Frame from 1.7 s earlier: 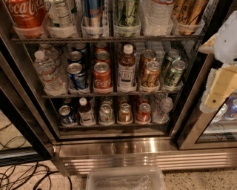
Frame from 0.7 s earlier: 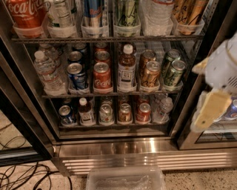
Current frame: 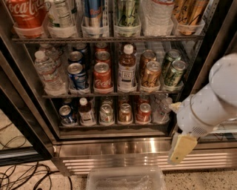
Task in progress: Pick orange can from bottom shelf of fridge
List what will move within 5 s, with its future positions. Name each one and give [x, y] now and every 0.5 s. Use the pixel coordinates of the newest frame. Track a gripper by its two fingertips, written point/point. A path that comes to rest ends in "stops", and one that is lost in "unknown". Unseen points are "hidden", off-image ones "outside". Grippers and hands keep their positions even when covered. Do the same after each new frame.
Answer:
robot gripper: [171, 163]/[169, 106] [166, 170]/[162, 115] [157, 176]/[157, 123] [146, 178]/[153, 129] [137, 169]/[154, 129] [129, 159]/[155, 127] [124, 153]/[155, 125] [120, 149]/[155, 124] [119, 147]/[152, 124] [116, 144]/[148, 125] [114, 141]/[143, 125]

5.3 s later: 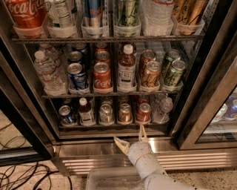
robot gripper: [114, 137]/[141, 124] [112, 140]/[148, 124] [111, 139]/[147, 123] [113, 134]/[143, 123] [117, 126]/[137, 121] [116, 124]/[137, 118] [116, 122]/[137, 117] [117, 120]/[134, 116] [118, 118]/[133, 115] [118, 117]/[133, 114] [118, 116]/[133, 112]

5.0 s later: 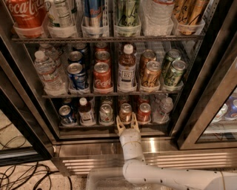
orange can: [125, 113] [126, 113] [126, 112] [126, 112] [125, 112] [126, 112] [128, 110] [131, 111] [135, 115] [143, 120] [149, 119]
orange can: [124, 102] [124, 102] [124, 102] [124, 102] [124, 102] [124, 102] [124, 102] [123, 105] [124, 112] stops
robot gripper: [118, 116]/[133, 112] [117, 113]/[135, 109] [117, 112]/[136, 108] [117, 111]/[135, 108] [117, 111]/[133, 109] [117, 111]/[134, 108] [119, 109]/[137, 107] [121, 111]/[140, 108] [126, 117]/[145, 114] [134, 121]/[153, 118] [140, 122]/[159, 117]

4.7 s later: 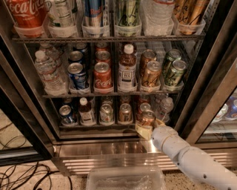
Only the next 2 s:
orange can: [146, 121] [151, 118] [151, 119] [147, 123] [142, 127]
robot gripper: [136, 123]/[155, 119] [141, 121]/[160, 116] [141, 124]/[160, 117] [137, 128]/[155, 119] [132, 131]/[150, 121]

